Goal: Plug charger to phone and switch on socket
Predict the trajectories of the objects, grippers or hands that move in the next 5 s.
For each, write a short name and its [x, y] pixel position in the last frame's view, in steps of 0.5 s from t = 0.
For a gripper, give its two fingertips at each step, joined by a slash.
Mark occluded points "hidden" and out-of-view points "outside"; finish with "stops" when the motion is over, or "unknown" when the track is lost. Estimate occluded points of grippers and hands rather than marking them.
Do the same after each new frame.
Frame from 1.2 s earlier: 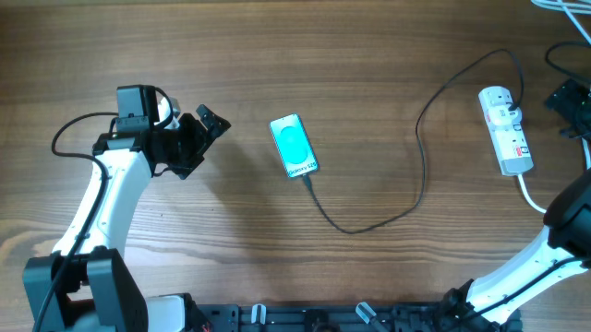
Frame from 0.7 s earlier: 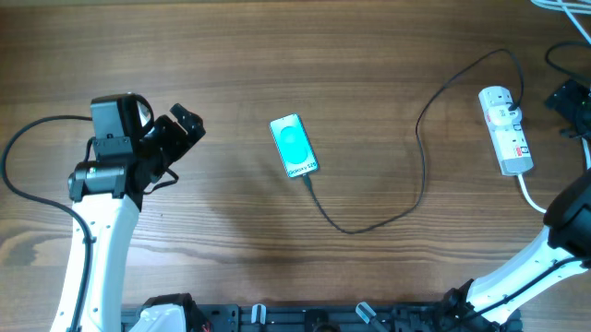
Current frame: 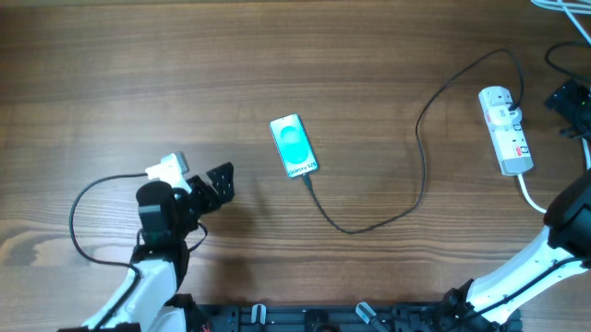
robot's left gripper: [200, 178]/[231, 167] [191, 195]/[225, 187] [172, 176]/[215, 177] stops
robot's right gripper: [556, 101]/outside [557, 101]/outside [557, 101]/outside [557, 101]/outside outside [555, 48]/outside [434, 131]/[479, 132] [413, 183]/[454, 181] [410, 196]/[451, 194] [422, 179]/[469, 176] [433, 170]/[485, 166]

